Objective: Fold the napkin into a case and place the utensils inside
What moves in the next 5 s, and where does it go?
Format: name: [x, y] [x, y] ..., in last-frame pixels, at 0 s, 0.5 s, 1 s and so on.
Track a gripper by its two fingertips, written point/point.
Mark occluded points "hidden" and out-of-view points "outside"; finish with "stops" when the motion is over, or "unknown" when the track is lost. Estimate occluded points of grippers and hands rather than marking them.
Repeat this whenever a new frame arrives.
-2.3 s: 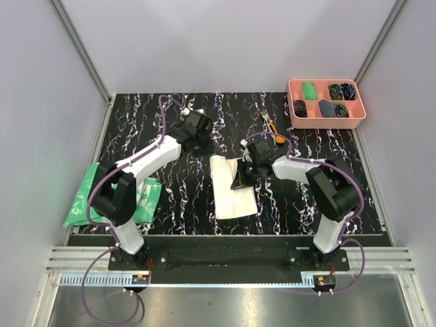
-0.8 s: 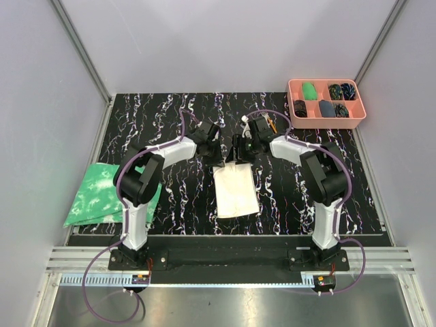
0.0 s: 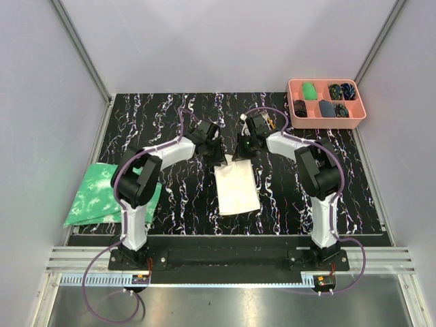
robot's left gripper: [221, 164]/[227, 163] [223, 163]/[226, 162] [231, 169]/[234, 168] [245, 195]/[260, 197] [253, 200]/[266, 203] [256, 202]/[257, 202] [250, 204]/[250, 204] [249, 202]/[249, 202] [250, 203]/[250, 203] [252, 206]/[252, 206] [255, 207]/[255, 207]
robot's right gripper: [234, 159]/[234, 159] [233, 157]/[236, 158] [236, 157]/[248, 161] [269, 179]/[283, 187] [281, 180]/[296, 190] [273, 183]/[289, 194] [255, 165]/[267, 176] [248, 166]/[259, 176] [246, 164]/[255, 172] [250, 166]/[250, 166] [251, 166]/[251, 166]

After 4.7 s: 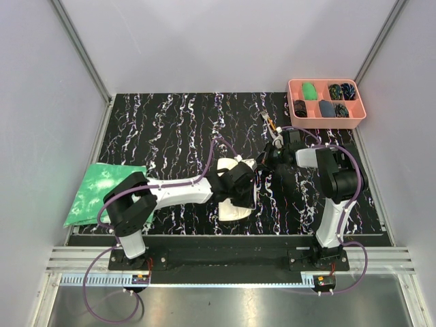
white cloth napkin: [236, 189] [240, 190] [242, 189] [244, 191] [245, 192] [246, 193] [251, 196] stops
robot's left gripper: [254, 206]/[255, 207] [258, 208]/[258, 208] [255, 211]/[255, 211] [258, 211]/[258, 211] [259, 209]/[259, 209] [260, 210]/[260, 210] [254, 206]/[266, 205] [239, 181]/[240, 181] [242, 183]/[242, 183] [243, 183]/[243, 183] [238, 183]/[240, 183]
robot's right gripper: [250, 166]/[250, 166] [256, 166]/[256, 166] [261, 167]/[261, 167] [257, 168]/[263, 172] [255, 180]/[266, 188] [256, 177]/[262, 181] [261, 178]/[261, 178] [263, 176]/[263, 176] [250, 174]/[250, 174] [244, 179]/[244, 179] [244, 179]/[244, 179]

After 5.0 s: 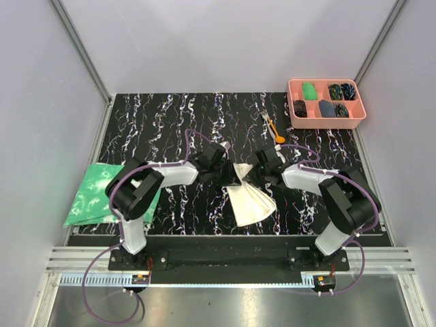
robot's left gripper: [239, 184]/[241, 183] [229, 185]/[230, 185] [231, 183]/[231, 183] [231, 183]/[231, 183] [231, 184]/[231, 184] [230, 182]/[230, 182] [231, 174]/[231, 174] [236, 171]/[236, 171] [234, 169]/[234, 169] [233, 174]/[233, 174] [238, 170]/[238, 170]
robot's right gripper: [244, 180]/[244, 180] [245, 179]/[245, 179] [236, 176]/[237, 177] [237, 177]/[240, 179] [232, 177]/[238, 180] [230, 178]/[239, 181] [234, 177]/[239, 178] [238, 177]/[239, 177] [241, 176]/[241, 176] [243, 174]/[243, 174] [239, 175]/[240, 175]

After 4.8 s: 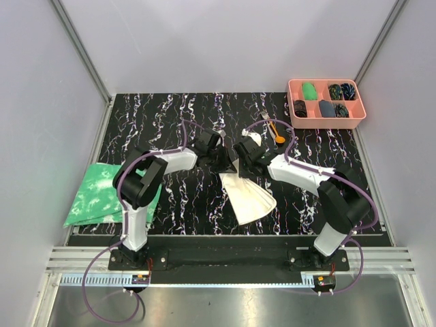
white cloth napkin: [247, 195] [241, 196] [234, 194] [234, 193] [234, 193] [236, 192] stops
robot's left gripper: [236, 171]/[236, 171] [238, 170]/[238, 170] [227, 167]/[229, 166] [210, 187]/[225, 183] [216, 190]/[235, 187] [222, 188]/[241, 187] [229, 187]/[238, 187] [226, 189]/[230, 189] [228, 189]/[230, 189] [229, 189]/[230, 189] [225, 193]/[233, 190]
robot's right gripper: [242, 173]/[243, 174] [234, 178]/[234, 179] [229, 178]/[233, 179] [228, 178]/[231, 180] [227, 178]/[230, 180] [228, 176]/[231, 178] [227, 175]/[232, 179] [221, 176]/[236, 180] [234, 172]/[249, 177] [241, 194]/[243, 195] [232, 203]/[234, 204]

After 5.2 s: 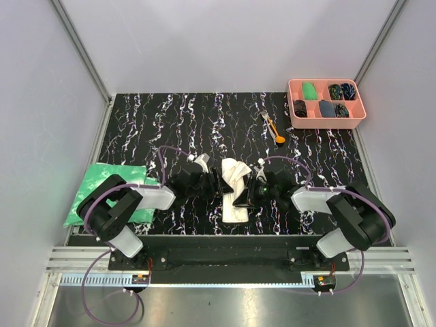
white cloth napkin: [235, 189] [236, 189] [238, 190] [237, 191] [236, 191] [236, 192] [238, 194] [239, 196] stops
robot's left gripper: [222, 194]/[233, 190] [226, 195]/[239, 191] [231, 190]/[237, 188] [230, 191]/[235, 189] [230, 191]/[234, 190] [231, 191]/[234, 190] stops
robot's right gripper: [233, 204]/[236, 205] [235, 205]/[238, 207] [233, 196]/[246, 201] [244, 172]/[260, 180] [240, 167]/[249, 170] [233, 164]/[239, 167] [225, 169]/[233, 170] [225, 172]/[232, 171] [225, 174]/[231, 172] [225, 175]/[230, 173] [227, 175]/[228, 174]

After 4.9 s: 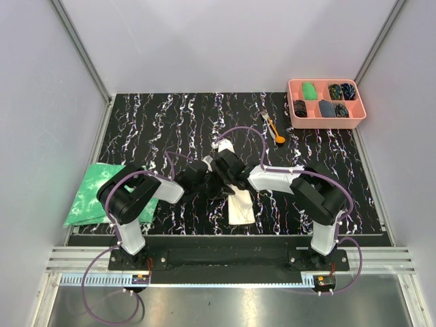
white cloth napkin: [240, 198] [240, 200] [245, 202] [247, 202] [247, 202] [247, 202] [247, 202] [246, 203] stops
robot's left gripper: [233, 194]/[234, 193] [217, 188]/[223, 184] [215, 167]/[220, 165] [224, 173]/[230, 173] [224, 174]/[230, 175] [221, 175]/[232, 177] [225, 176]/[229, 176] [229, 173]/[229, 173] [231, 173]/[231, 173] [227, 171]/[231, 171] [229, 174]/[232, 175]
robot's right gripper: [226, 175]/[228, 174] [229, 173]/[229, 173] [233, 178]/[233, 178] [236, 175]/[236, 175] [238, 177]/[238, 177] [238, 178]/[238, 178] [238, 178]/[238, 178] [239, 181]/[239, 181] [237, 181]/[237, 181] [238, 183]/[238, 183] [241, 185]/[241, 185]

